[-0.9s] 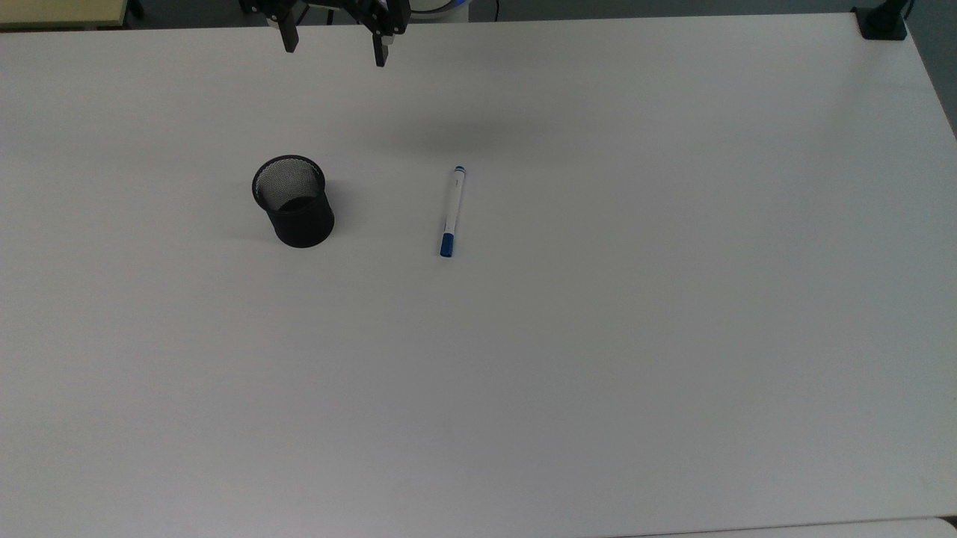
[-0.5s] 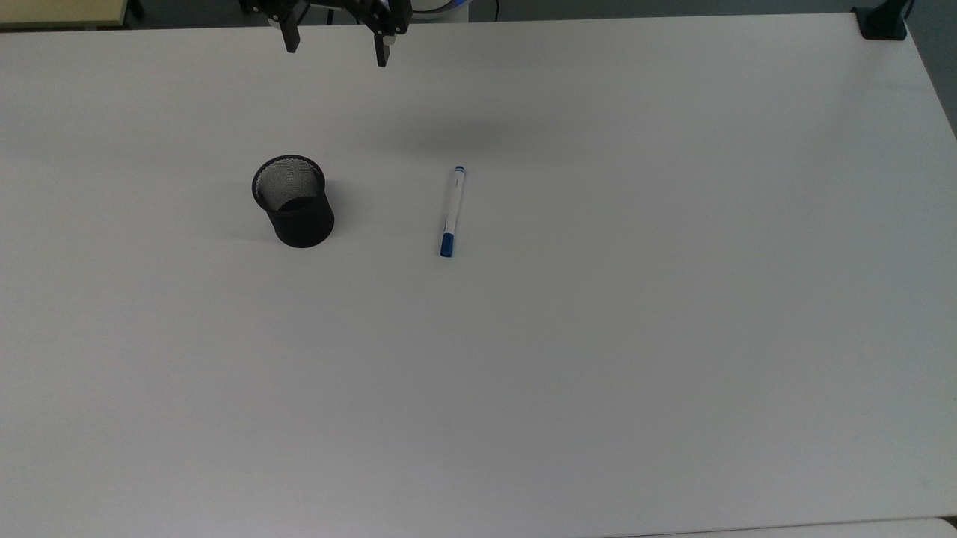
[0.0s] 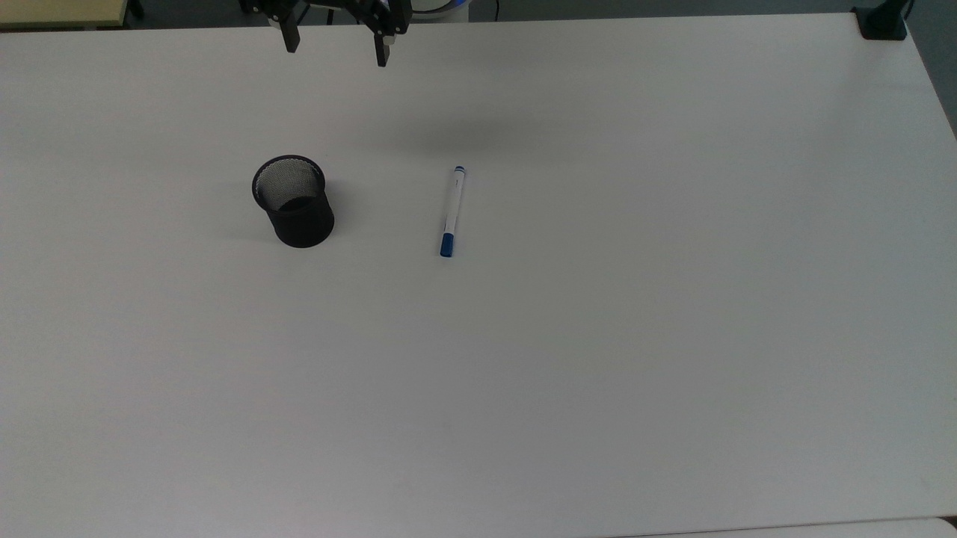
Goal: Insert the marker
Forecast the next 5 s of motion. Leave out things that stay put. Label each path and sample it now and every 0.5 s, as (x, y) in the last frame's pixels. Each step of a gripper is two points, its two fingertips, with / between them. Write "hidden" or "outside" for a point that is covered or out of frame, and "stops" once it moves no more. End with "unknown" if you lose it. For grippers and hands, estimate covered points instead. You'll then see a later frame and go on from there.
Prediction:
white marker with blue cap: (453, 212) (453, 212) (453, 212) (453, 212) (453, 212) (453, 212) (446, 214) (384, 179) (306, 144) (269, 153) (275, 182)
gripper: (297, 48)/(380, 61) (299, 65)/(383, 63) (336, 145)/(410, 147) (376, 204)/(442, 210) (412, 226)/(474, 234) (428, 245)/(469, 250) (440, 253)/(452, 255) (371, 213)/(385, 216) (275, 155)/(289, 158) (240, 168)/(254, 172) (247, 203)/(261, 206)

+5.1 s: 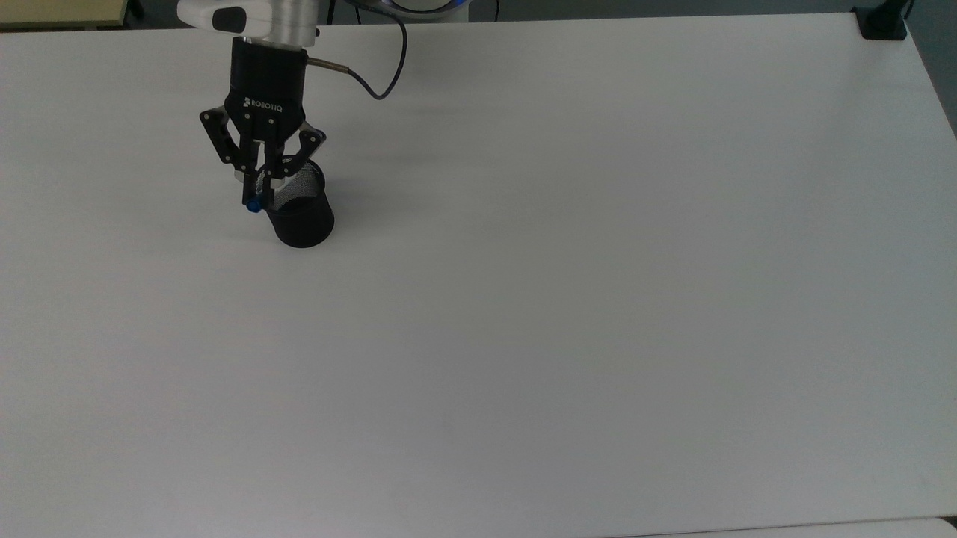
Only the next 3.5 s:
white marker with blue cap: (277, 187) (286, 196) (295, 203) stops
gripper: (249, 206)/(263, 209) (251, 215)/(266, 217) (231, 209)/(265, 217) (198, 191)/(269, 209) (179, 156)/(255, 188) (250, 78)/(320, 118) (309, 15)/(382, 46) (295, 20)/(378, 31)

